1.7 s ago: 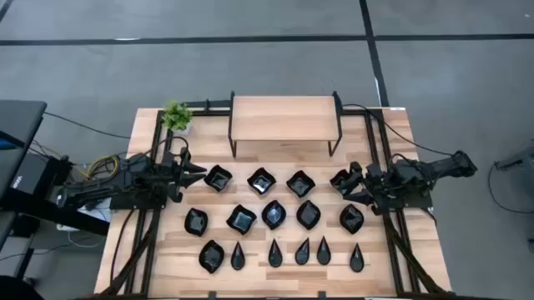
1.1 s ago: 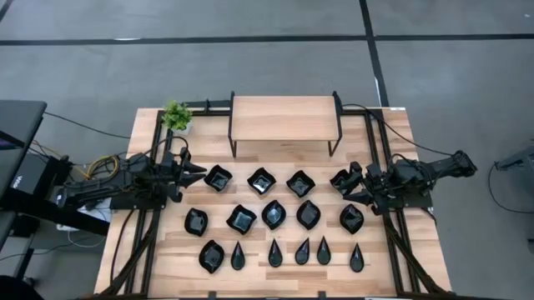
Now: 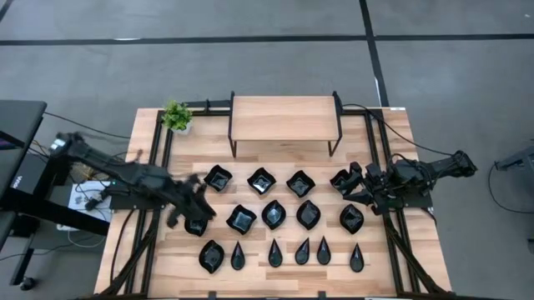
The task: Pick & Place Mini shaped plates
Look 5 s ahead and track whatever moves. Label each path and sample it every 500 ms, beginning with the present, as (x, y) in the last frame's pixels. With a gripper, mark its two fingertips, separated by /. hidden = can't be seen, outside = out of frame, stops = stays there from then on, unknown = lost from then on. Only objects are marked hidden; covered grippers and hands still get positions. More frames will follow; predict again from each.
robot's left gripper: (218, 219)/(215, 223) (235, 255)/(236, 256) (248, 235)/(250, 234) (245, 245)/(249, 245) (234, 245)/(239, 245) (234, 246)/(238, 247) (233, 247)/(237, 249) (232, 247)/(237, 248) (234, 244)/(238, 245) (232, 248)/(236, 250) (234, 248)/(238, 249)

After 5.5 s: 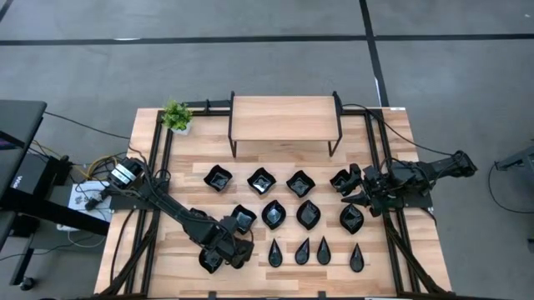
black teardrop dish: (238, 257) (238, 257) (238, 257) (239, 257) (245, 246) (260, 206) (270, 161) (256, 120) (260, 102) (256, 105) (249, 112)
robot's left gripper: (234, 249)/(238, 250) (234, 249)/(238, 250) (234, 250)/(237, 251) (236, 252)/(236, 252) (241, 251)/(241, 251) (258, 196)/(258, 196) (266, 155)/(266, 155) (249, 113)/(249, 113) (255, 95)/(255, 95) (248, 99)/(248, 99) (245, 110)/(245, 110)

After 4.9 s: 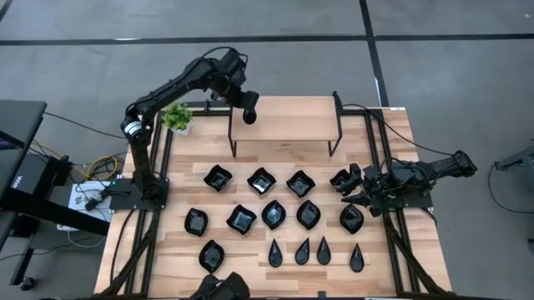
robot's left gripper: (246, 109)/(246, 109) (241, 109)/(241, 109) (242, 109)/(242, 109) (242, 113)/(242, 114) (244, 112)/(244, 112) (242, 111)/(245, 112) (235, 107)/(239, 108) (240, 145)/(243, 148) (245, 176)/(249, 181) (247, 200)/(250, 204) (228, 206)/(229, 210)

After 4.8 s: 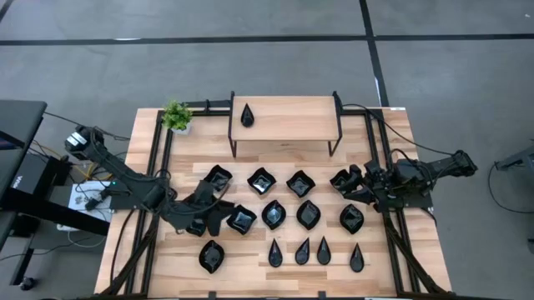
robot's left gripper: (235, 206)/(237, 209) (220, 203)/(222, 206) (217, 208)/(218, 211) (212, 214)/(212, 219) (203, 220)/(201, 225) (199, 226)/(197, 231) stops
robot's right gripper: (342, 197)/(337, 190) (342, 209)/(337, 206) (326, 240)/(323, 236) (295, 258)/(294, 253) (276, 266)/(277, 261) (273, 258)/(275, 254) (276, 248)/(279, 244) (279, 255)/(281, 250) (277, 257)/(282, 249) (275, 252)/(281, 244) (274, 253)/(279, 245)

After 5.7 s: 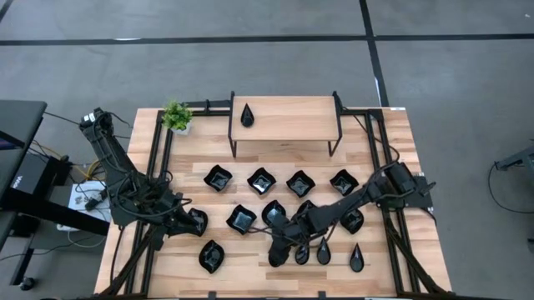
black teardrop dish: (275, 254) (278, 254) (276, 256) (268, 262) (249, 259) (225, 222) (233, 154) (245, 126) (250, 108) (252, 95) (246, 93)
robot's left gripper: (199, 226)/(197, 231) (199, 226)/(197, 231) (199, 226)/(197, 231) (199, 226)/(197, 231) (199, 226)/(197, 231) (199, 226)/(197, 231) (206, 204)/(204, 209) (224, 163)/(224, 168) (239, 128)/(243, 133) (232, 108)/(237, 112) (226, 94)/(231, 98)
robot's right gripper: (275, 250)/(280, 244) (276, 249)/(278, 246) (277, 248)/(277, 247) (270, 250)/(270, 250) (245, 250)/(245, 250) (222, 207)/(222, 207) (233, 142)/(233, 142) (248, 113)/(248, 113) (258, 97)/(258, 97) (250, 87)/(250, 87) (247, 79)/(247, 79)

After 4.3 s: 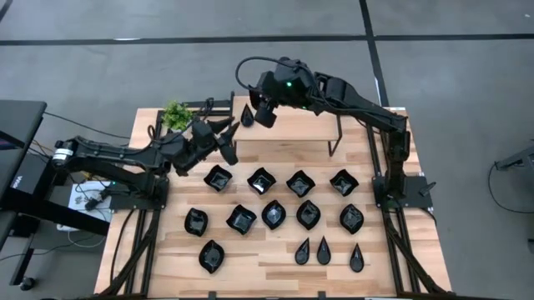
black teardrop dish: (255, 97) (249, 90) (242, 97) (238, 102) (240, 105) (242, 103) (241, 102) (238, 103) stops
robot's left gripper: (235, 117)/(240, 121) (229, 100)/(234, 104) (228, 93)/(233, 97) (226, 92)/(231, 96) (228, 94)/(233, 99) (226, 94)/(231, 98) (231, 95)/(236, 100) (230, 93)/(235, 97) (231, 93)/(234, 96) (233, 95)/(233, 96) (229, 92)/(230, 92)
robot's right gripper: (256, 88)/(256, 88) (250, 81)/(250, 81) (242, 85)/(242, 85) (240, 93)/(240, 93) (239, 95)/(239, 95) (245, 90)/(245, 90) (241, 92)/(241, 92) (237, 94)/(237, 94) (235, 95)/(235, 95) (232, 101)/(233, 97) (242, 89)/(248, 75)

